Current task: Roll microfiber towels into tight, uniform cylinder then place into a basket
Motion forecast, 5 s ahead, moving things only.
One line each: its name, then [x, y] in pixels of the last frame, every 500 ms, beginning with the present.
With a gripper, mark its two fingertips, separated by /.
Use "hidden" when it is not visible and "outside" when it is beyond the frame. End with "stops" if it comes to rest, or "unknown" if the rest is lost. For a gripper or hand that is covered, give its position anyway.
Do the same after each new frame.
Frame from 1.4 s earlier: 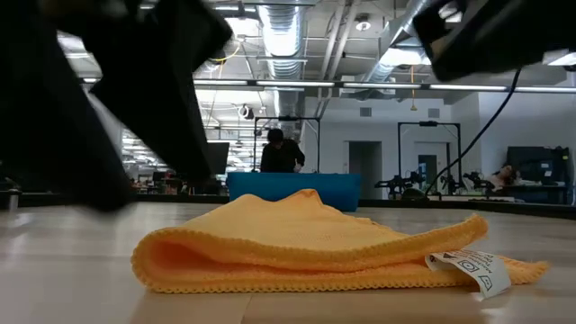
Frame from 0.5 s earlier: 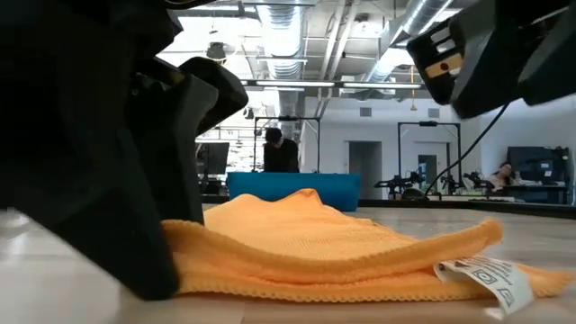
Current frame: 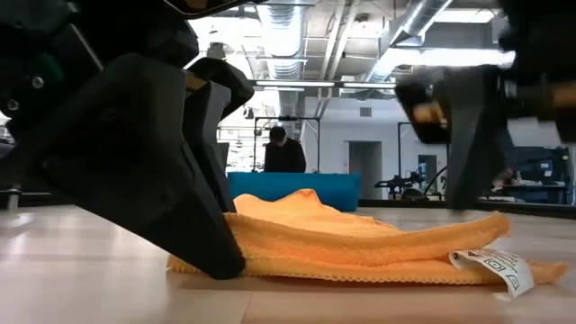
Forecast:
orange microfiber towel: [337, 245] [341, 221] [345, 197] [347, 154] [337, 125] [309, 166] [316, 175] [324, 184] [330, 194] [331, 207] [337, 211]
robot's left gripper: [250, 265]/[249, 269] [250, 266]/[249, 268] [243, 226]/[242, 227] [223, 61]/[222, 61] outside [215, 84]/[215, 85] [247, 162]/[247, 163] [250, 165]/[250, 165] [262, 143]/[262, 144] [257, 188]/[257, 188] [257, 188]/[257, 188]
robot's right gripper: outside/[453, 200] [542, 316]/[453, 283] [513, 274]/[504, 271] outside/[574, 88] outside [395, 119]/[395, 119] [383, 183]/[383, 183] [379, 187]/[379, 187] [390, 146]/[390, 146] [380, 188]/[380, 188] [379, 189]/[378, 188]

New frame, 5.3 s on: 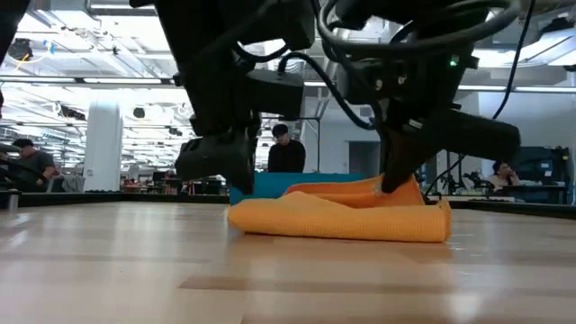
orange microfiber towel: [344, 213] [347, 208] [350, 201] [350, 199] [348, 208] [344, 214] [344, 214] [344, 214] [344, 214] [347, 214] [356, 215]
robot's left gripper: [247, 186]/[246, 194] [230, 172]/[227, 184] [160, 165]/[146, 177] [157, 137]/[141, 147] [160, 137]/[143, 148] [249, 111]/[248, 117] [385, 86]/[399, 85] [337, 180]/[348, 182] [309, 200]/[318, 205] [283, 212]/[291, 219] [278, 177]/[286, 182]
robot's right gripper: [388, 192]/[387, 191] [382, 191]/[379, 188] [371, 144]/[370, 143] [355, 161]/[355, 161] [359, 169]/[353, 165] [382, 92]/[376, 95] [438, 78]/[427, 83] [415, 109]/[407, 114] [387, 173]/[383, 172] [393, 226]/[388, 222] [403, 204]/[398, 203]

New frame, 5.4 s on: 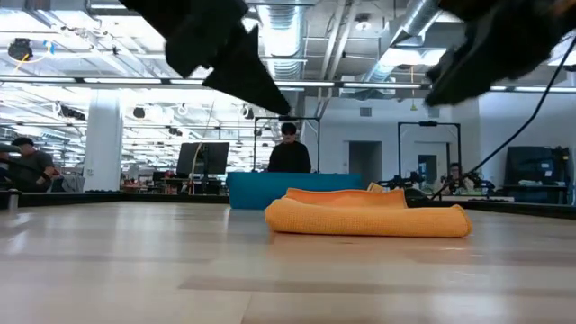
orange microfiber towel: [364, 215] [364, 215] [364, 215] [364, 215] [364, 215] [364, 215] [364, 215] [365, 217] [365, 217] [365, 216] [409, 221]
robot's left gripper: [282, 110]/[286, 115] [314, 94]/[311, 95] [304, 106]/[301, 107] [298, 161]/[294, 170] [306, 172]/[306, 184] [300, 199]/[299, 216] [292, 239]/[292, 261] [291, 250]/[291, 255] [292, 248]/[292, 250] [291, 246]/[291, 249] [306, 213]/[306, 211]
robot's right gripper: [440, 103]/[425, 113] outside/[436, 4] [500, 46]/[473, 57] [458, 102]/[436, 102] [451, 98]/[431, 101] [463, 100]/[440, 105] [491, 100]/[462, 109] [481, 100]/[448, 112] [466, 190]/[427, 180] [453, 253]/[423, 237] [535, 256]/[528, 258]

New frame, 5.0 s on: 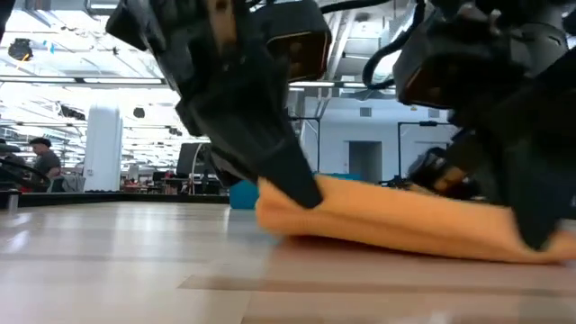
orange microfiber towel: [409, 221] [414, 227] [405, 234] [405, 234] [406, 234] [412, 235] [418, 234] [429, 230] [431, 226] [436, 224] [437, 224]
robot's left gripper: [306, 213]/[306, 211] [311, 203]/[312, 200] [265, 230]/[258, 220] [269, 83]/[254, 58] [311, 211]/[304, 205] [320, 239]/[321, 238] [312, 274]/[314, 274] [305, 283]/[309, 279] [317, 272]/[325, 268] [347, 251]/[356, 246] [346, 251]/[355, 246]
robot's right gripper: [535, 256]/[528, 258] outside outside outside outside/[573, 292] outside/[568, 291] outside/[542, 288] outside outside outside [527, 199]/[505, 193]

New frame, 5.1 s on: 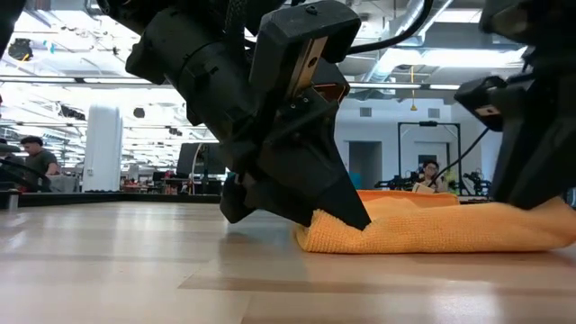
orange microfiber towel: [437, 224] [421, 227] [414, 224] [414, 224] [415, 224] [416, 224] [416, 224] [417, 224] [423, 224] [427, 222] [427, 220]
robot's left gripper: [346, 251]/[355, 246] [344, 250]/[351, 244] [346, 140]/[349, 132] [371, 196]/[375, 195] [329, 230]/[331, 232] [351, 168]/[354, 168] [341, 183]/[341, 183] [327, 227]/[327, 230] [309, 255]/[311, 257] stops
robot's right gripper: [520, 203]/[498, 198] [500, 266]/[485, 259] [502, 269]/[486, 262] [503, 270]/[487, 262] [503, 270]/[487, 263] [506, 271]/[489, 263] [506, 271]/[489, 263] [505, 271]/[488, 263] [511, 273]/[491, 265] [563, 174]/[536, 176] outside

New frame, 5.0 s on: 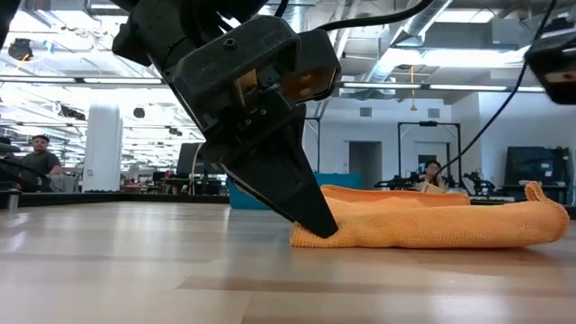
orange microfiber towel: [427, 220] [426, 221] [423, 220] [420, 220] [418, 219] [418, 219] [421, 221] [418, 221] [407, 220] stops
robot's left gripper: [308, 259]/[310, 260] [309, 258]/[311, 260] [309, 258]/[311, 259] [309, 258]/[311, 259] [309, 258]/[311, 259] [309, 258]/[311, 259] [316, 250]/[318, 251] [335, 232]/[337, 233] [337, 118]/[336, 120] [352, 194]/[354, 212] [347, 228]/[353, 249]
robot's right gripper: outside [550, 265]/[477, 218] [514, 248]/[473, 217] [514, 257]/[479, 231] [544, 195]/[483, 177] [546, 240]/[475, 207] [521, 254]/[474, 227] [490, 246]/[488, 244] [495, 248]/[492, 247] [490, 249]/[487, 248] [506, 255]/[501, 253]

